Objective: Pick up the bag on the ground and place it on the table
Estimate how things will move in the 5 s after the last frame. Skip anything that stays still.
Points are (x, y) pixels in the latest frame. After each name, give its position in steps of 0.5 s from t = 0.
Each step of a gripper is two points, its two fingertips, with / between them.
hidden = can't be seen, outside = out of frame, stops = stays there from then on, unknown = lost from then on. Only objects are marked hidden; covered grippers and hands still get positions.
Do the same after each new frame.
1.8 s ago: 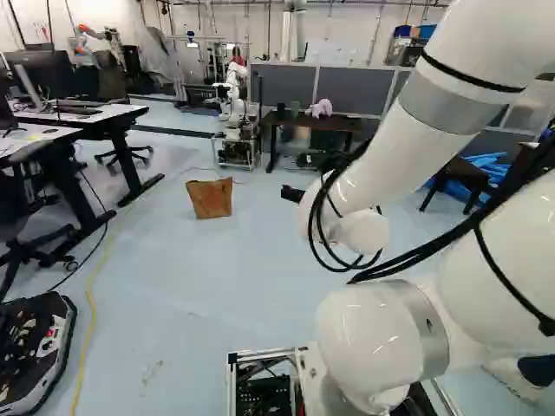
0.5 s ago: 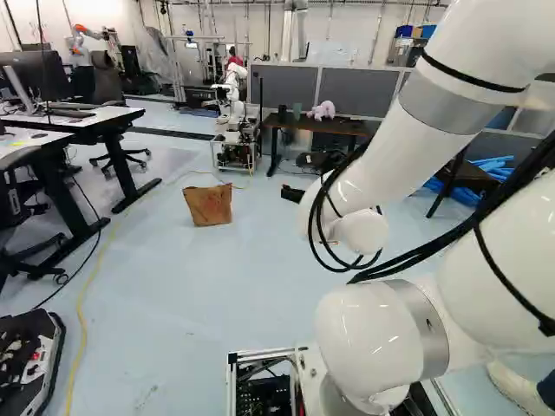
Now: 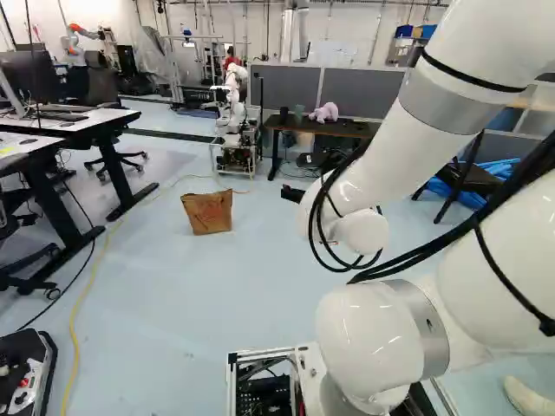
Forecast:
brown paper bag: (208, 212) (208, 220) (208, 228) (219, 235) (237, 244) (245, 256) (255, 269) (265, 281) stops
robot's right gripper: (287, 187)/(325, 185) (287, 187)/(325, 185) (287, 187)/(325, 185) (287, 187)/(325, 185) (287, 187)/(325, 185) (287, 187)/(325, 185) (287, 187)/(325, 185) (287, 187)/(325, 185) (280, 184)/(317, 183) (277, 188)/(312, 186) (275, 198)/(308, 195)

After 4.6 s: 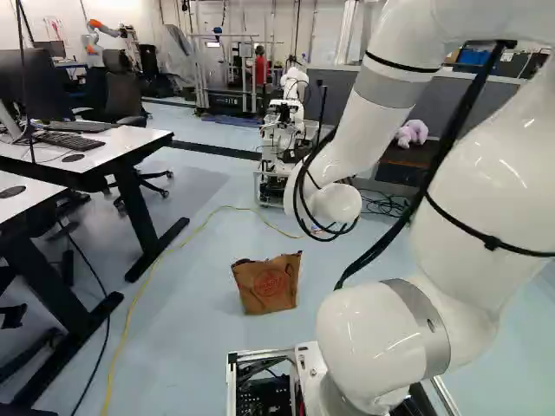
robot's right gripper: (277, 190)/(311, 188) (274, 199)/(307, 197) (270, 207)/(301, 204) (266, 215)/(296, 211) (262, 220)/(291, 216) (255, 227)/(283, 222) (254, 235)/(281, 228) (256, 246)/(279, 232) (260, 259)/(278, 240) (263, 270)/(275, 247) (264, 274)/(275, 251)

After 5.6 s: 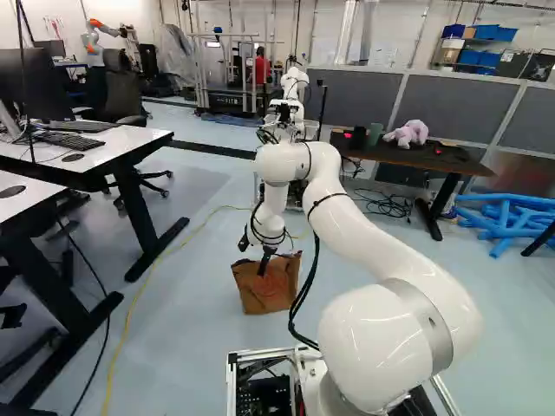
brown paper bag: (267, 283) (267, 283) (267, 283) (267, 283) (266, 281) (267, 279) (269, 278) (270, 278) (271, 276) (272, 272) (272, 269)
robot's right gripper: (261, 276)/(271, 254) (262, 281)/(269, 258) (265, 286)/(265, 261) (265, 282)/(264, 266) (265, 275)/(265, 274) (265, 272)/(265, 271) (267, 271)/(267, 270) (268, 271)/(268, 270) (269, 267)/(269, 267) (269, 264)/(269, 263) (269, 260)/(269, 259)

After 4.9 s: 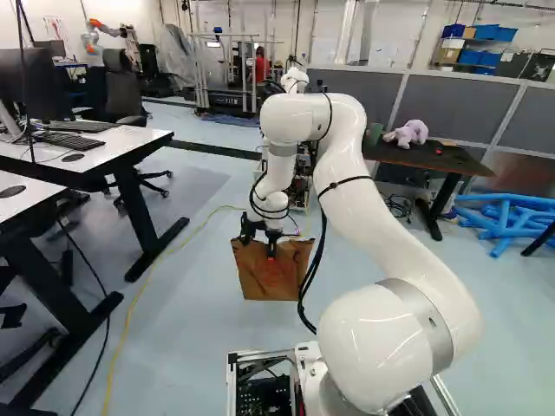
brown paper bag: (272, 270) (272, 266) (274, 262) (275, 260) (277, 257) (278, 257) (280, 257) (284, 254) (287, 249) (289, 242) (291, 228)
robot's right gripper: (269, 261)/(269, 260) (270, 257)/(270, 256) (270, 254)/(270, 253) (271, 252)/(271, 251) (273, 248)/(273, 247) (275, 247)/(275, 246) (276, 247)/(276, 246) (280, 243)/(280, 242) (282, 238)/(283, 237) (284, 231)/(284, 230) (286, 218)/(286, 217)

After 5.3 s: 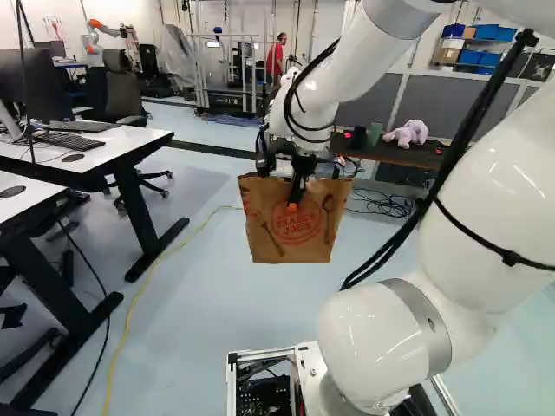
brown paper bag: (293, 219) (298, 210) (301, 204) (304, 199) (308, 193) stops
robot's right gripper: (289, 209)/(289, 208) (294, 200)/(294, 199) (296, 194)/(296, 193) (299, 188)/(299, 187) (302, 182)/(302, 182) stops

